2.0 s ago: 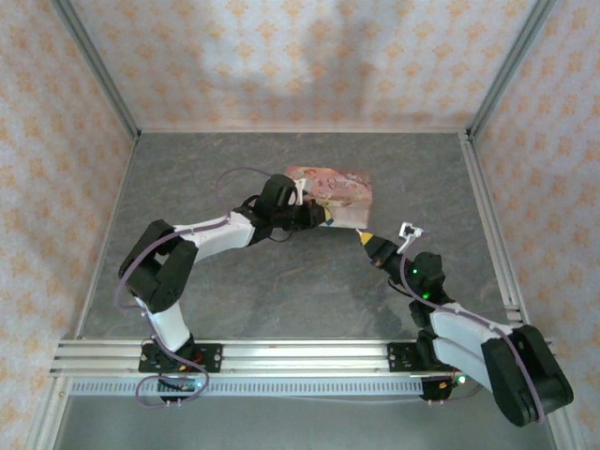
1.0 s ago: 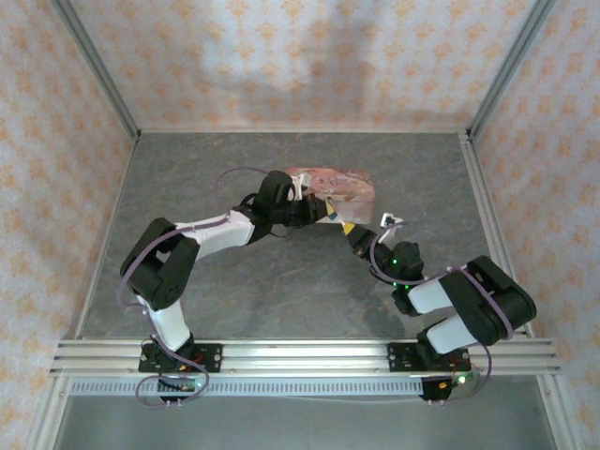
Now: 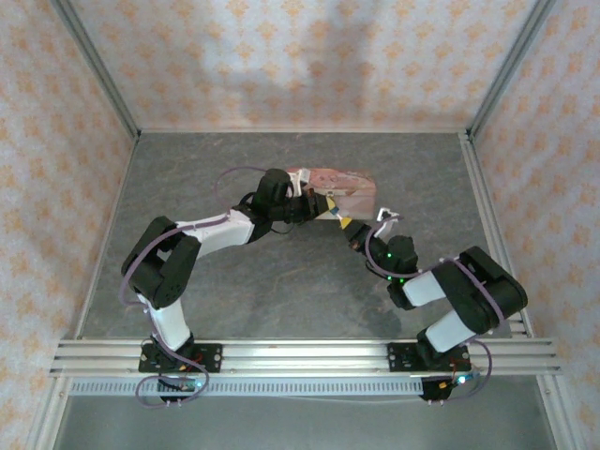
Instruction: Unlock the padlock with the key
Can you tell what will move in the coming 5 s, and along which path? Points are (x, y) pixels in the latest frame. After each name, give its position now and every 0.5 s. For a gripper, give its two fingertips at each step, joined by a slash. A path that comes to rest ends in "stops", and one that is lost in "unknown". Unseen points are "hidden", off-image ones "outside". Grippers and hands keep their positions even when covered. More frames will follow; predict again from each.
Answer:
pink tin box: (330, 193) (330, 192) (326, 188) (321, 185) (316, 183) stops
small blue padlock: (334, 209) (334, 207) (331, 198) (327, 191) (323, 187) (321, 184) stops
small silver key: (339, 217) (339, 215) (337, 205) (333, 198) (329, 194) (327, 191) stops
robot's left gripper: (332, 205)/(332, 205) (332, 204)/(333, 204) (330, 196)/(331, 196) (326, 188)/(326, 188) (322, 186)/(322, 186) (319, 181)/(319, 181) stops
robot's right gripper: (344, 220)/(344, 220) (344, 216)/(344, 216) (342, 208)/(342, 208) (337, 199)/(337, 199) (332, 197)/(332, 197) (331, 191)/(331, 191) (330, 189)/(330, 189) (329, 183)/(329, 183) (328, 187)/(328, 187) stops

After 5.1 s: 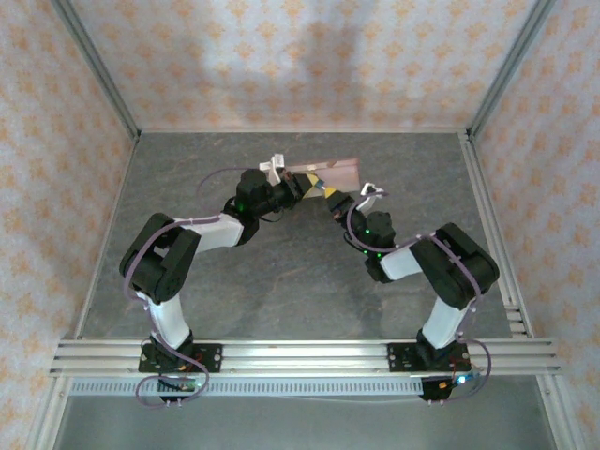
pink tin box: (314, 180) (305, 174) (302, 174) (303, 176) (305, 177) (306, 176) (303, 175) (303, 175) (309, 180) stops
robot's left gripper: (317, 181)/(317, 181) (307, 174)/(308, 174) (309, 178)/(309, 178) (306, 175)/(306, 175) (308, 178)/(309, 178) (309, 178)/(309, 177) (310, 180)/(310, 180) (306, 175)/(306, 175) (312, 183)/(312, 183) (316, 188)/(316, 188) (312, 183)/(312, 183)
robot's right gripper: (327, 190)/(327, 190) (316, 182)/(316, 182) (317, 186)/(317, 186) (314, 183)/(314, 183) (317, 186)/(317, 186) (317, 184)/(317, 184) (318, 187)/(318, 187) (314, 180)/(314, 180) (321, 192)/(321, 192) (324, 197)/(324, 197) (318, 187)/(319, 188)

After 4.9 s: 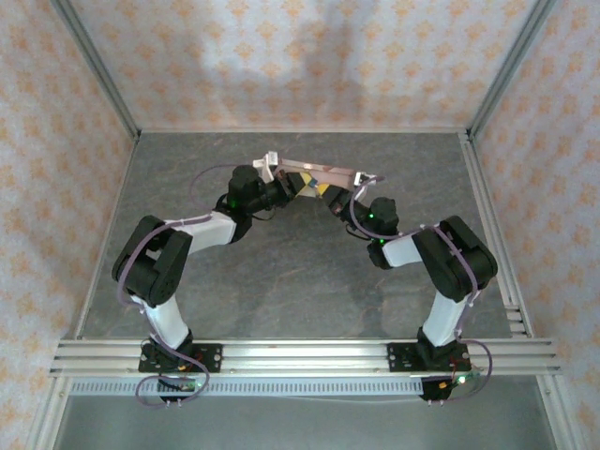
pink tin box: (310, 179) (316, 185) stops
small blue padlock: (312, 182) (314, 194) (319, 198) (319, 198) (318, 197) (317, 197) (317, 198) (317, 199) (317, 201) (317, 203) (320, 206)
small silver key: (316, 189) (318, 200) (322, 205) (323, 205) (323, 205) (322, 205) (322, 205) (321, 206) (320, 208) (321, 210) (324, 213)
robot's left gripper: (311, 180)/(311, 180) (314, 193)/(314, 193) (316, 196)/(316, 196) (317, 195)/(317, 194) (316, 194)/(316, 194) (315, 195)/(316, 195) (315, 195)/(316, 195) (317, 198)/(317, 198) (317, 197)/(317, 197) (317, 203)/(317, 202) (318, 202)/(318, 202)
robot's right gripper: (319, 187)/(319, 187) (320, 195)/(322, 199) (327, 209)/(330, 212) (326, 212)/(327, 213) (325, 209)/(325, 209) (325, 210)/(325, 210) (324, 211)/(324, 211) (324, 212)/(324, 212) (321, 210)/(321, 210) (320, 220)/(326, 222) (340, 237)/(346, 237)

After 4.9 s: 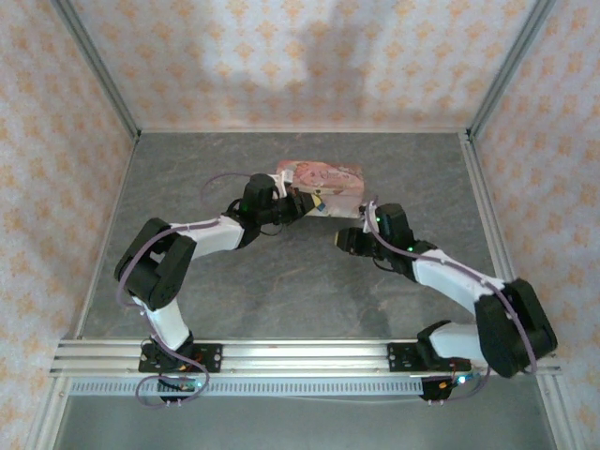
small blue padlock: (320, 205) (320, 207) (320, 208) hidden hidden (317, 210) (315, 220) (310, 235) hidden hidden hidden
small silver key: (324, 213) (324, 214) hidden hidden hidden (320, 217) (317, 225) (313, 240) hidden hidden hidden
robot's left gripper: (318, 202)/(318, 202) (317, 204)/(317, 204) (317, 204)/(318, 204) (318, 203)/(318, 203) (317, 204)/(317, 204) (316, 205)/(316, 205) (313, 216)/(314, 215) (304, 231)/(313, 227) (284, 229)/(295, 224) (267, 222)/(280, 216) (259, 204)/(274, 197)
robot's right gripper: (336, 238)/(342, 239) (330, 211)/(339, 209) (322, 217)/(334, 213) (319, 216)/(329, 211) (324, 215)/(324, 215) (322, 216)/(322, 216) (320, 228)/(327, 227) (319, 239)/(327, 237) (305, 243)/(316, 238) (306, 236)/(316, 232) (314, 235)/(314, 235)

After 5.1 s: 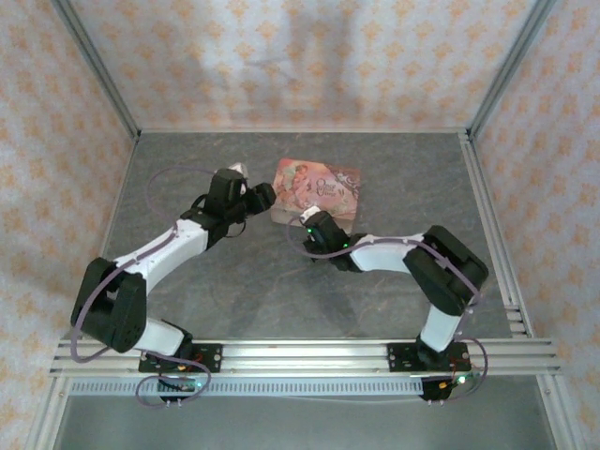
robot's left gripper: (257, 199)/(272, 192) (258, 199)/(273, 192) (262, 200)/(275, 194) (264, 200)/(277, 194) (245, 194)/(262, 187) (224, 215)/(253, 204) (230, 223)/(261, 215) (232, 230)/(263, 223) (227, 224)/(260, 217) (178, 200)/(213, 194) (171, 220)/(204, 215)
robot's right gripper: (315, 236)/(315, 236) (317, 242)/(317, 242) (301, 239)/(301, 239) (292, 241)/(292, 241) (315, 233)/(315, 233) (353, 213)/(353, 213) (386, 218)/(386, 218) (382, 229)/(382, 229) (395, 212)/(416, 227) (430, 200)/(462, 215) (416, 212)/(448, 223)

